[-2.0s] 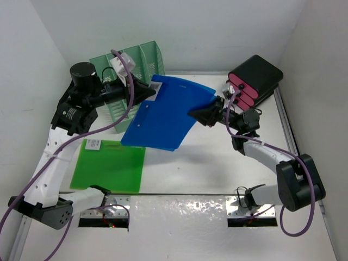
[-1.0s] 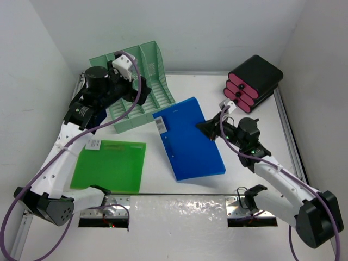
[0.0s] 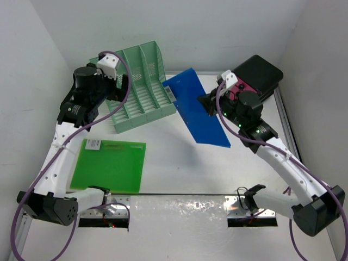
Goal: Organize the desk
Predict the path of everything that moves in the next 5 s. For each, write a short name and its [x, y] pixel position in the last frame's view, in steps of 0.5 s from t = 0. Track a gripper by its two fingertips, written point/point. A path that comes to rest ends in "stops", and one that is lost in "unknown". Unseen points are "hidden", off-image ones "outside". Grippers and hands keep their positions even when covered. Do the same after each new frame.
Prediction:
blue clip folder: [196, 109] [184, 70] [162, 45] [152, 51] [151, 60] [151, 61] [154, 58] [153, 55] [153, 57] [159, 61] [161, 62]
robot's left gripper: [106, 80]/[128, 87] [101, 87]/[122, 93] [90, 90]/[112, 95] [96, 93]/[115, 99] [103, 97]/[121, 102] [105, 97]/[122, 102] [108, 101]/[122, 105] [111, 104]/[121, 107] [114, 106]/[118, 107] [114, 105]/[118, 107] [109, 93]/[123, 98]
robot's right gripper: [197, 97]/[197, 97] [189, 56]/[190, 56] [167, 33]/[168, 33] [155, 44]/[155, 44] [153, 64]/[154, 63] [153, 65]/[153, 65] [166, 69]/[167, 69] [160, 68]/[160, 68] [159, 70]/[160, 70] [163, 84]/[165, 82] [162, 75]/[179, 65]

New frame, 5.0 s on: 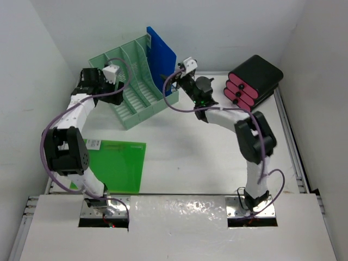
green clip folder: [109, 166] [109, 166] [109, 166] [109, 166] [108, 166] [107, 166] [106, 166] [107, 165] [110, 163] [113, 161] [115, 160]
robot's left gripper: [110, 95]/[123, 99] [97, 98]/[114, 104] [99, 110]/[115, 115] [99, 110]/[115, 115] [99, 110]/[115, 116] [80, 131]/[96, 134] [66, 155]/[82, 154] [67, 150]/[81, 150] [69, 146]/[82, 148] [82, 122]/[97, 132] [118, 123]/[123, 140]
robot's right gripper: [161, 75]/[177, 64] [153, 132]/[163, 126] [146, 145]/[149, 144] [142, 152]/[146, 151] [139, 148]/[142, 148] [139, 148]/[142, 147] [139, 148]/[141, 147] [137, 148]/[140, 147] [137, 147]/[137, 147] [139, 141]/[140, 140] [141, 141]/[141, 141]

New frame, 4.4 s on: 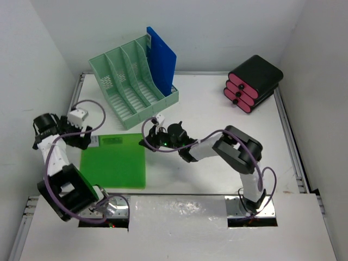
green clip folder: [113, 161] [114, 160] [116, 159] [119, 159] [125, 132] [133, 115] [136, 112] [137, 110] [150, 109] [163, 107] [175, 105]
robot's left gripper: [76, 133]/[91, 141] [114, 122]/[120, 138] [127, 130]/[127, 147] [131, 140]/[131, 142] [129, 115]/[129, 116] [131, 100]/[132, 101] [132, 99]/[132, 101] [129, 94]/[130, 96] [119, 91]/[132, 106] [104, 89]/[123, 101] [98, 90]/[118, 99]
robot's right gripper: [140, 142]/[140, 142] [142, 142]/[142, 142] [139, 140]/[140, 140] [146, 141]/[148, 137] [176, 132]/[187, 119] [172, 130]/[182, 116] [163, 111]/[170, 98] [160, 111]/[160, 111] [168, 125]/[168, 125] [178, 119]/[178, 119] [177, 92]/[178, 92]

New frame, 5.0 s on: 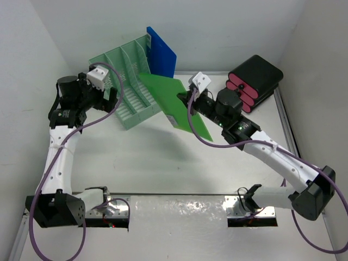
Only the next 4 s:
green clip folder: [175, 105] [165, 89] [154, 73] [145, 60] [141, 66] [146, 67] stops
robot's left gripper: [98, 89]/[118, 99] [92, 96]/[112, 104] [87, 102]/[106, 110] [92, 107]/[109, 114] [93, 108]/[110, 115] [94, 108]/[110, 116] [90, 104]/[108, 112] [88, 126]/[106, 132] [90, 133]/[108, 137]
robot's right gripper: [178, 94]/[178, 94] [163, 58]/[163, 57] [148, 45]/[148, 45] [147, 52]/[148, 52] [146, 65]/[146, 65] [144, 79]/[155, 73] [178, 94]/[197, 84] [235, 151]/[254, 154] [243, 147]/[262, 154]

